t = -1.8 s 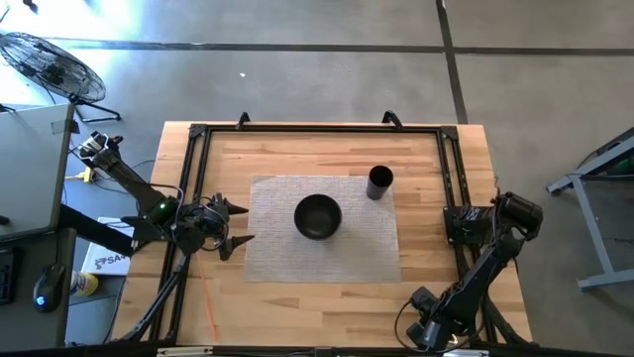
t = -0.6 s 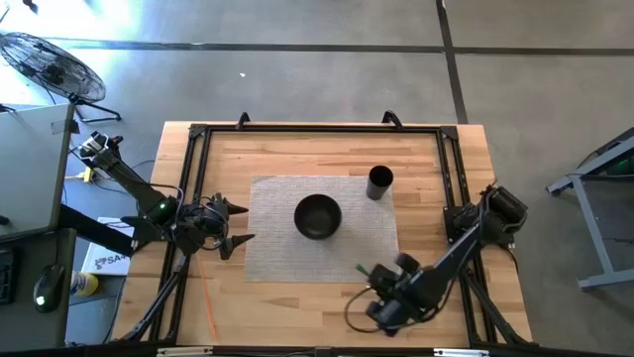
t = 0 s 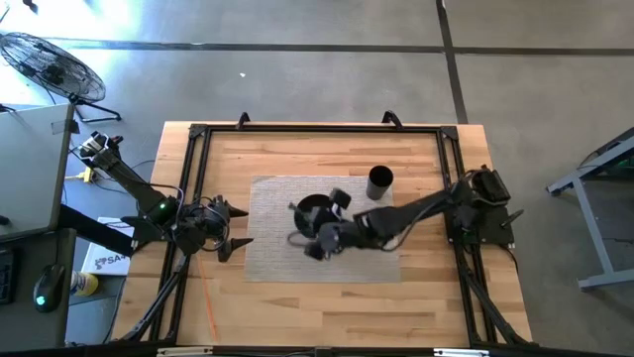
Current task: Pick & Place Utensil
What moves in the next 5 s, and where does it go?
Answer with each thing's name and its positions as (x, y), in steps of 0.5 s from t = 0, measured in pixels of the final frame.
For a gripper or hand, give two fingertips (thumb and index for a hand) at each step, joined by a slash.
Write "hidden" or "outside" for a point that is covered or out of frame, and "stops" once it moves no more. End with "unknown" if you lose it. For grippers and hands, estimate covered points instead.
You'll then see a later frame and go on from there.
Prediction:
robot's left gripper: (249, 215)/(254, 239) (249, 221)/(252, 246) (249, 219)/(253, 244) (250, 220)/(252, 245) (249, 219)/(252, 244) (235, 211)/(246, 229) (225, 230)/(242, 241) (215, 228)/(236, 234) (219, 228)/(240, 234) (217, 223)/(238, 227) (218, 226)/(235, 228)

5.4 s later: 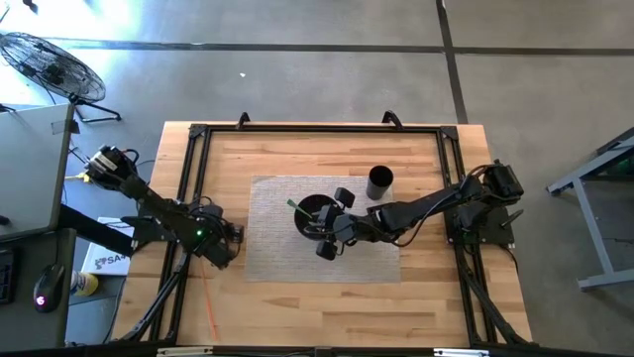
blue-handled gold fork: hidden (223, 227) (226, 226) (232, 224) (232, 224) (230, 224) (231, 222) (236, 219) (240, 216) (278, 195) (309, 202)
robot's left gripper: (222, 226)/(233, 227) (230, 227)/(237, 229) (232, 228)/(236, 230) (232, 228)/(234, 229) (231, 227)/(233, 228) (225, 234)/(227, 234) (226, 232)/(227, 233) (228, 230)/(229, 232) (235, 221)/(236, 221) (276, 203)/(276, 203) (319, 215)/(319, 215)
robot's right gripper: (310, 222)/(312, 215) (310, 222)/(312, 215) (310, 223)/(313, 216) (310, 223)/(312, 216) (310, 223)/(312, 216) (310, 223)/(312, 216) (310, 224)/(312, 217) (310, 224)/(312, 217) (323, 234)/(325, 226) (333, 252)/(335, 245) (342, 270)/(343, 263)

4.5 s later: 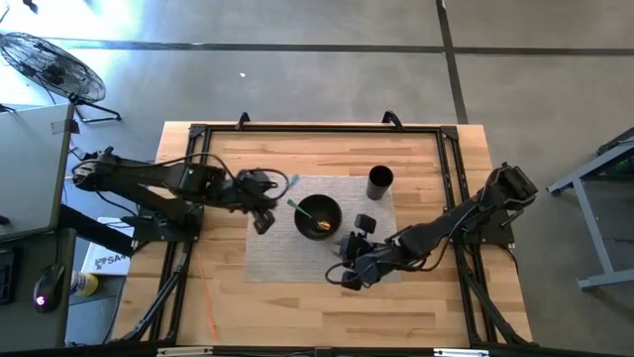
blue-handled gold fork: (278, 195) (309, 202) (330, 209) (332, 213) stops
robot's left gripper: (276, 203)/(276, 203) (319, 215)/(319, 215) (324, 214)/(324, 214) (323, 217)/(324, 218) (323, 217)/(325, 221) (293, 216)/(295, 221) (236, 252)/(239, 257) (218, 292)/(222, 295) (206, 291)/(211, 293) (198, 285)/(207, 289) (204, 283)/(215, 289)
robot's right gripper: (333, 252)/(335, 245) (342, 270)/(343, 263) (341, 272)/(341, 265) (340, 272)/(341, 265) (340, 272)/(341, 264) (341, 271)/(342, 264) (340, 268)/(340, 261) (331, 265)/(331, 257) (327, 254)/(327, 247) (330, 262)/(329, 255) (330, 262)/(329, 255)

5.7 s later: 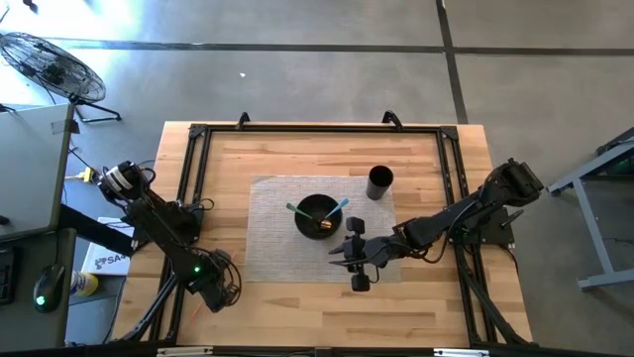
orange straw: (213, 287) (240, 264) (278, 257) (295, 256) (295, 256) (296, 256) (338, 214) (380, 172) (386, 166) (383, 169) (379, 165)
robot's left gripper: (218, 283)/(218, 283) (246, 263)/(246, 263) (280, 255)/(280, 255) (296, 256)/(296, 256) (296, 255)/(296, 255) (296, 253)/(297, 258) (292, 255)/(293, 269) (292, 260)/(292, 275) (292, 260)/(292, 275) (291, 256)/(292, 271) (281, 241)/(284, 255)
robot's right gripper: (330, 263)/(329, 255) (328, 258)/(328, 251) (310, 255)/(309, 241) (296, 262)/(294, 245) (296, 262)/(294, 253) (296, 258)/(296, 257) (329, 223)/(329, 223) (388, 160)/(388, 160) (386, 157)/(386, 156) (380, 166)/(384, 162) (388, 158)/(397, 151)

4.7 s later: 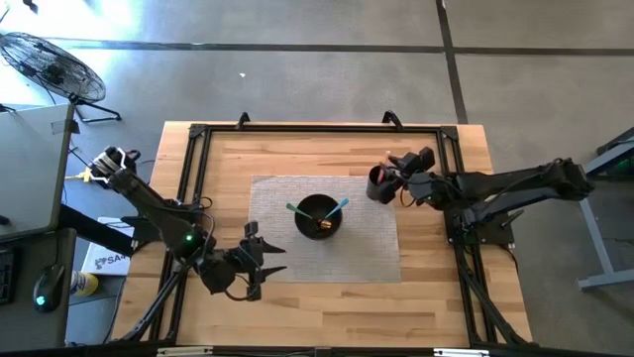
robot's left gripper: (287, 252)/(288, 266) (279, 236)/(282, 249) (281, 227)/(283, 239) (273, 206)/(274, 218) (256, 197)/(257, 208) (254, 201)/(254, 212) (248, 192)/(249, 202) (250, 195)/(251, 205) (252, 205)/(251, 217) (252, 213)/(249, 225) (252, 213)/(249, 225)
robot's right gripper: (379, 163)/(386, 158) (400, 155)/(408, 148) (396, 176)/(402, 167) (381, 218)/(381, 212) (393, 210)/(392, 209) (404, 207)/(404, 207) (405, 214)/(405, 214) (403, 220)/(403, 220) (399, 206)/(399, 206) stops

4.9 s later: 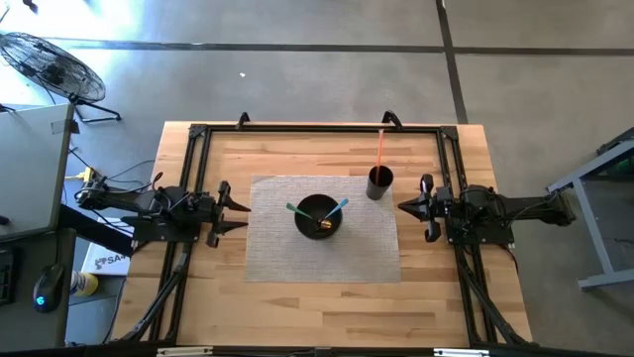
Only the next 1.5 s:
human hand: outside outside (52, 320)/(26, 315) (64, 290)/(37, 280)

